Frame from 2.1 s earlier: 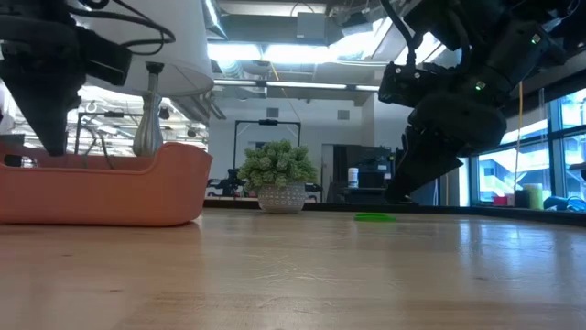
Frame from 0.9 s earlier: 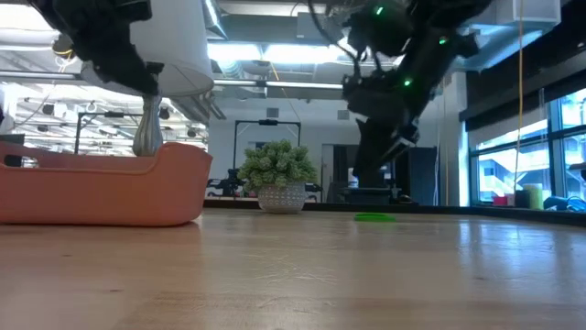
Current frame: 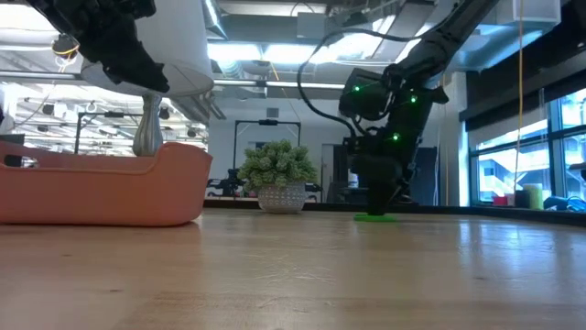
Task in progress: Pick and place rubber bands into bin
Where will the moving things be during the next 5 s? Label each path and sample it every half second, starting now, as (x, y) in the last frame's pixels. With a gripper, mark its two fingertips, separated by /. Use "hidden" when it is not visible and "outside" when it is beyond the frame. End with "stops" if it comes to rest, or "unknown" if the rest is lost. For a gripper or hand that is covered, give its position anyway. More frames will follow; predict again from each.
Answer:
green rubber band: (375, 217) (375, 217) (375, 217) (374, 217) (364, 199) (318, 109) (309, 92) (308, 85) (272, 86) (179, 113) (144, 146)
robot's left gripper: (168, 89)/(166, 84) (167, 89)/(166, 84) (168, 89)/(167, 84) (167, 89)/(167, 84) (181, 82)/(182, 76) (242, 75)/(250, 65) (288, 77)/(299, 57) (302, 84)/(308, 75) (301, 77)/(301, 77) (204, 85)/(204, 85) (129, 153)/(129, 152)
robot's right gripper: (375, 231)/(382, 227) (372, 197)/(372, 197) (374, 207)/(377, 206) (376, 228)/(378, 226) (358, 192)/(358, 192) (317, 108)/(317, 109) (303, 67)/(303, 67) (302, 63)/(302, 63) (312, 79)/(311, 82) (374, 142)/(372, 146) (388, 171)/(384, 173)

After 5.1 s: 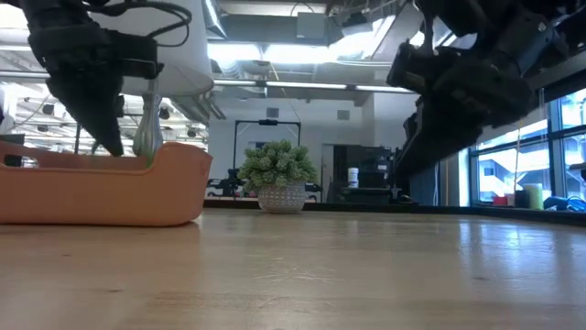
robot's left gripper: (123, 155)/(122, 154) (90, 161)/(89, 158) (145, 103)/(145, 102) (152, 104)/(152, 104) (132, 64)/(132, 64) (138, 75)/(138, 75) (144, 81)/(144, 81) stops
robot's right gripper: (393, 178)/(389, 180) (394, 180)/(390, 182) (386, 173)/(382, 175) (382, 168)/(378, 171) (369, 156)/(366, 160) (365, 151)/(363, 156) stops

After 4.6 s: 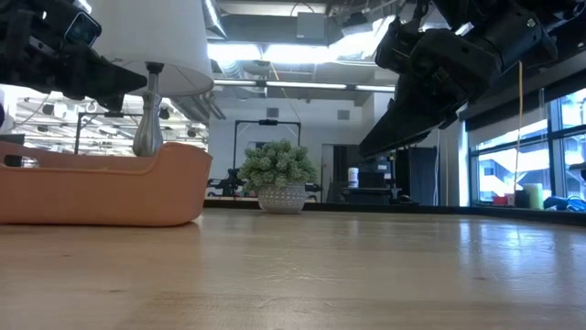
robot's right gripper: (363, 150)/(361, 155) (363, 151)/(362, 153) (394, 187)/(394, 187) (431, 127)/(431, 127) (435, 83)/(435, 83) (440, 94)/(440, 94) (462, 86)/(462, 86) stops

